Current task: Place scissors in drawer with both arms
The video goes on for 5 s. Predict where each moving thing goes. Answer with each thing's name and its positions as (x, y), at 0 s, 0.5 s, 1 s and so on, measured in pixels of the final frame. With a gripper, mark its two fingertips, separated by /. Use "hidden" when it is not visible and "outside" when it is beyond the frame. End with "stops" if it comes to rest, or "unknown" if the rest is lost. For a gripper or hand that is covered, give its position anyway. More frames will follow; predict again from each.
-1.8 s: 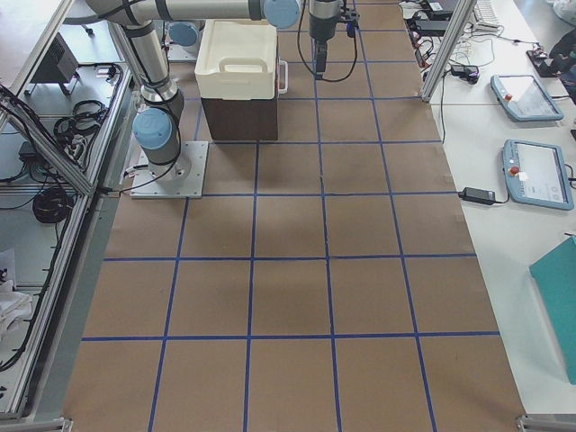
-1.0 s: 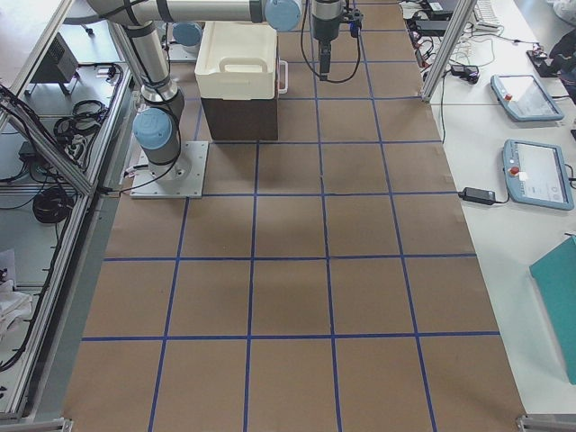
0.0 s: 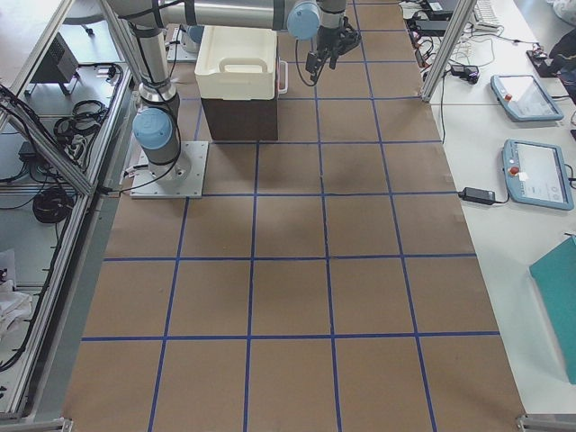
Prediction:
robot's left gripper: outside outside outside (330, 7)/(317, 3) (328, 12)/(315, 9) (329, 15)/(316, 13) (328, 17)/(317, 14) (326, 16)/(320, 15) (328, 10)/(322, 9) outside outside
robot's right gripper: (331, 69)/(314, 80) (332, 70)/(314, 79) (329, 74)/(308, 78) (321, 77)/(300, 76) (316, 77)/(294, 74) (310, 82)/(289, 75) (307, 83)/(287, 76) (306, 86)/(286, 79) (305, 88)/(286, 80) (306, 89)/(286, 82) (307, 82)/(288, 74)

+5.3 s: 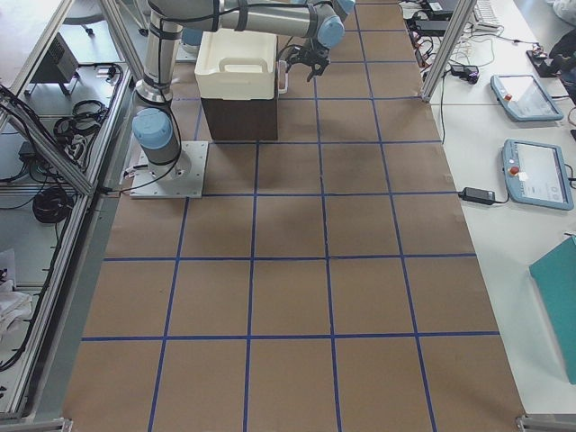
wooden drawer with white handle: (257, 82) (257, 82) (257, 82) (258, 82) (259, 82) (261, 82) (265, 82) (270, 82) (275, 82) (279, 82) (283, 82)
robot's right gripper: (306, 81)/(286, 72) (302, 83)/(283, 73) (300, 86)/(282, 76) (300, 88)/(282, 78) (300, 90)/(282, 80) (303, 92)/(285, 83) (310, 89)/(291, 83) (315, 89)/(296, 84) (320, 87)/(301, 83) (325, 86)/(305, 84) (328, 85)/(309, 84)

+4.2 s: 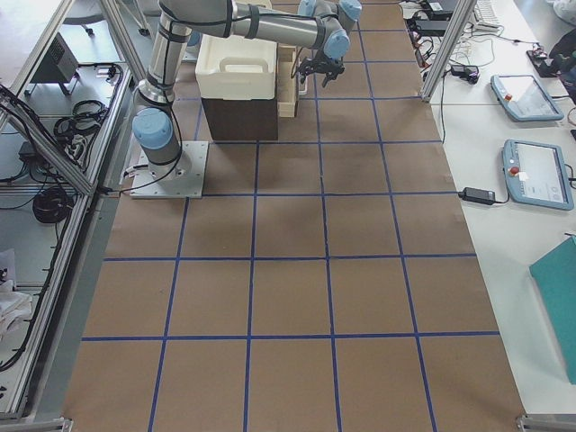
wooden drawer with white handle: (276, 82) (281, 82) (285, 82) (289, 83) (293, 83) (296, 83) (298, 83) stops
robot's right gripper: (322, 87)/(302, 83) (326, 85)/(307, 83) (330, 85)/(311, 84) (335, 86)/(316, 86) (339, 86)/(320, 86) (343, 86)/(324, 86) (345, 87)/(326, 88) (347, 85)/(328, 86) (349, 85)/(330, 87) (352, 76)/(333, 79) (355, 66)/(340, 76)

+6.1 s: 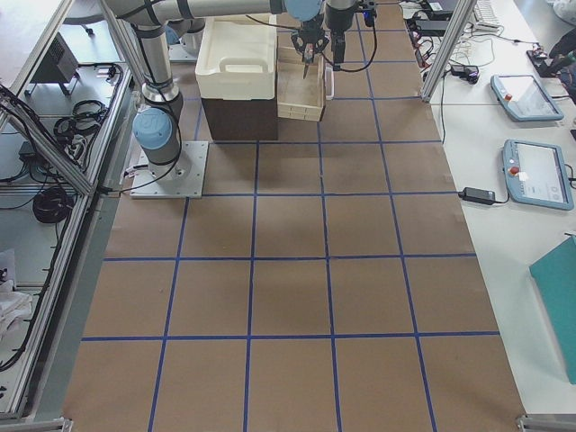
orange-handled scissors: (307, 62) (304, 66) (300, 70) (298, 73) (297, 75) stops
robot's left gripper: (312, 60)/(304, 59) (309, 67)/(301, 66) (304, 72)/(296, 72) (302, 74)/(294, 73) (301, 74)/(293, 73) (304, 72)/(289, 70) (310, 54)/(294, 55) (321, 7)/(305, 11) outside outside outside
robot's right gripper: (336, 53)/(337, 71) (326, 50)/(329, 68) (324, 49)/(328, 68) (324, 50)/(328, 68) (324, 50)/(328, 69) (324, 50)/(327, 68) (320, 50)/(324, 68) (317, 52)/(321, 70) (314, 55)/(317, 73) stops

